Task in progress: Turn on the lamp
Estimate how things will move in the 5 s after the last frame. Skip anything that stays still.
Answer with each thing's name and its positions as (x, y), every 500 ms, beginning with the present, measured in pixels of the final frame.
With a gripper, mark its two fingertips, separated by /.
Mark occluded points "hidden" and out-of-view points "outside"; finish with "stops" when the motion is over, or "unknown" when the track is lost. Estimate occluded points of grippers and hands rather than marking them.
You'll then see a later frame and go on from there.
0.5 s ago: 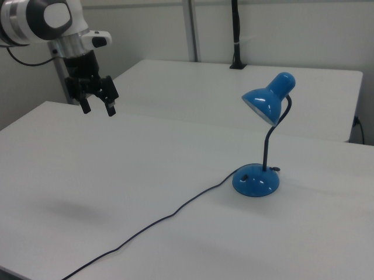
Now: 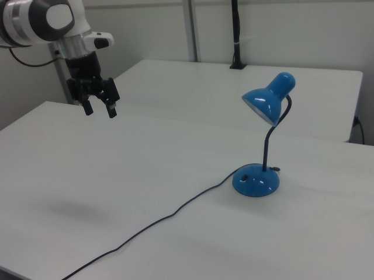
gripper: (114, 116)/(93, 114) (107, 120)/(101, 119) (121, 116)/(120, 116) (192, 136)/(192, 136) (228, 151)/(228, 151) (244, 165)/(243, 165) (248, 176)/(248, 175) (252, 174)/(252, 174) (253, 171)/(253, 170) (250, 173)/(250, 173) (247, 172)/(247, 172)

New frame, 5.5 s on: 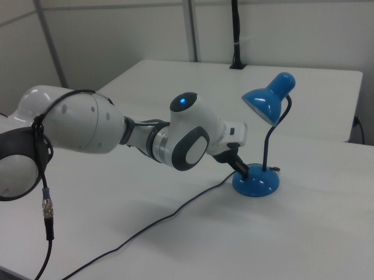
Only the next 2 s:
gripper: (247, 175)/(246, 175) (249, 174)/(248, 174) (250, 172)/(250, 172) (192, 146)/(192, 146) (111, 125)/(108, 125)

